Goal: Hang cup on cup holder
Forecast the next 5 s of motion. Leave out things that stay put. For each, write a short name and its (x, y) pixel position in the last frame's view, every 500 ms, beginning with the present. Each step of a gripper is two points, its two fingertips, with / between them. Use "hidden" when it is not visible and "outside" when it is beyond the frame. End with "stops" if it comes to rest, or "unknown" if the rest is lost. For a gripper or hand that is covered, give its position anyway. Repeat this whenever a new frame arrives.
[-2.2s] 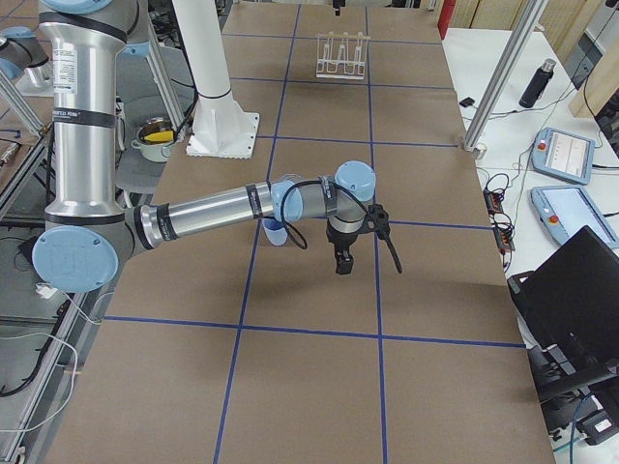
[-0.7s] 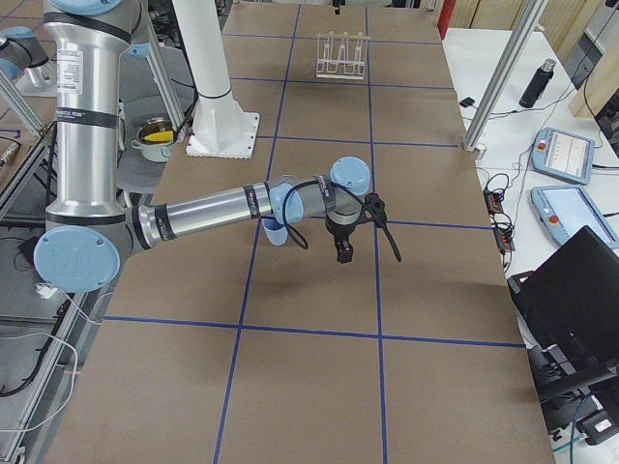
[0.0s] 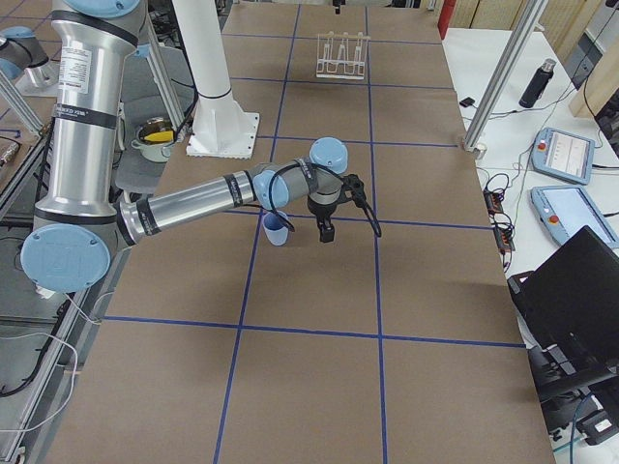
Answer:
light blue cup: (276, 230) (276, 230) (276, 230) (276, 230) (279, 222) (283, 214) hidden hidden hidden hidden (340, 79)
robot's left gripper: (342, 7)/(336, 16) (342, 7)/(336, 16) (342, 7)/(336, 16) (342, 7)/(337, 15) (342, 7)/(337, 15) (342, 7)/(337, 15) (349, 10)/(342, 18) (361, 21)/(353, 28) (363, 47)/(359, 51) (360, 55)/(360, 54) (351, 64)/(355, 55)
robot's right gripper: (314, 212)/(323, 238) (300, 210)/(308, 234) (282, 216)/(291, 240) (278, 222)/(288, 244) (275, 232)/(278, 237) (283, 225)/(284, 226) (314, 189)/(314, 190) (330, 144)/(330, 145) (331, 115)/(331, 116) (336, 101)/(336, 103) (338, 94)/(338, 95)

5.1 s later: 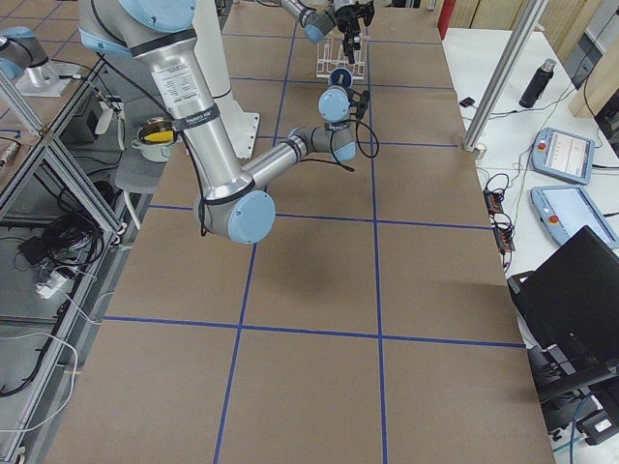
light blue cup: (340, 79) (338, 70) (336, 62) (333, 57) (330, 56) (329, 55) (328, 54) (328, 53) (337, 53) (350, 54) (359, 52)
robot's left gripper: (350, 66)/(355, 53) (350, 65)/(358, 46) (343, 65)/(352, 43) (333, 64)/(342, 41) (329, 65)/(337, 41) (324, 66)/(333, 43) (323, 66)/(331, 42) (322, 65)/(331, 42) (320, 62)/(328, 43) (338, 61)/(345, 43) (355, 56)/(360, 44)
robot's right gripper: (338, 89)/(337, 90) (335, 77)/(334, 78) (333, 68)/(332, 69) (325, 64)/(324, 66) (323, 63)/(322, 64) (321, 63)/(320, 64) (321, 63)/(320, 64) (321, 62)/(320, 63) (326, 56)/(318, 68) (327, 63)/(318, 85) (335, 99)/(337, 125)

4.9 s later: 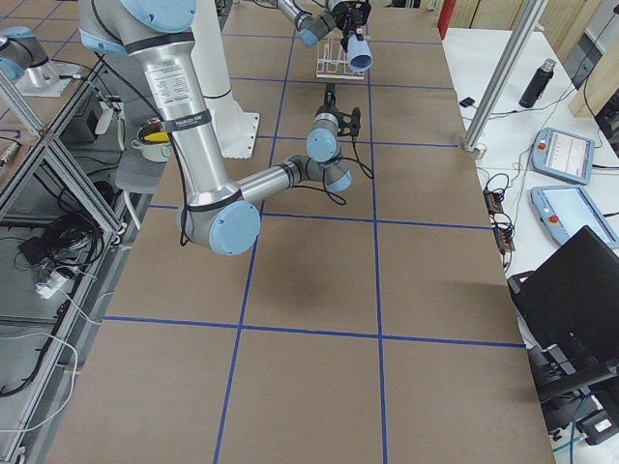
light blue cup: (359, 54) (361, 46) (362, 38) (357, 34) (356, 34) (357, 37) (360, 41) (362, 45) (362, 48) (362, 52) (359, 57)
robot's left gripper: (354, 58)/(359, 44) (362, 48)/(366, 42) (360, 34)/(361, 39) (355, 27)/(354, 36) (357, 23)/(355, 32) (358, 29)/(356, 38) (361, 34)/(359, 42) (363, 38)/(361, 46) (363, 43)/(361, 51) (363, 46)/(361, 53) (364, 37)/(362, 47)
robot's right gripper: (332, 87)/(331, 112) (347, 141)/(353, 167) (368, 193)/(377, 220) (378, 217)/(389, 245) (382, 220)/(395, 246) (367, 216)/(379, 243) (363, 217)/(374, 244) stops

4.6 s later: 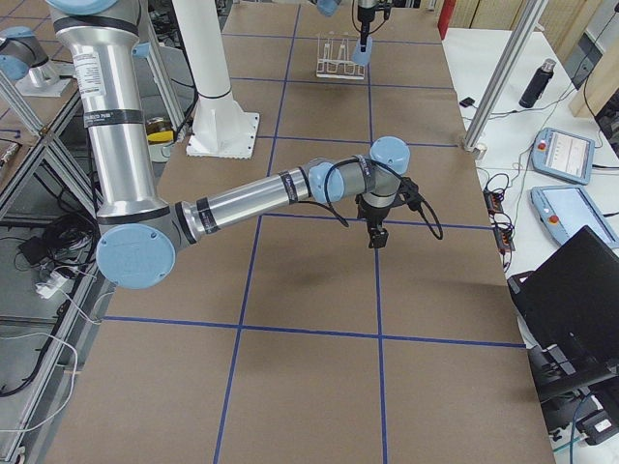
robot's left gripper: (363, 45)/(361, 53) (365, 35)/(362, 45) (364, 17)/(359, 27) (360, 2)/(354, 11) (355, 2)/(350, 10) (355, 2)/(351, 9) outside/(350, 7) outside/(348, 7) outside/(347, 7) outside/(341, 7) (339, 0)/(338, 7)
robot's right gripper: (361, 219)/(372, 245) (361, 218)/(372, 245) (364, 219)/(374, 246) (358, 225)/(366, 253) (341, 242)/(349, 271) (341, 243)/(348, 272) (342, 246)/(349, 275) stops

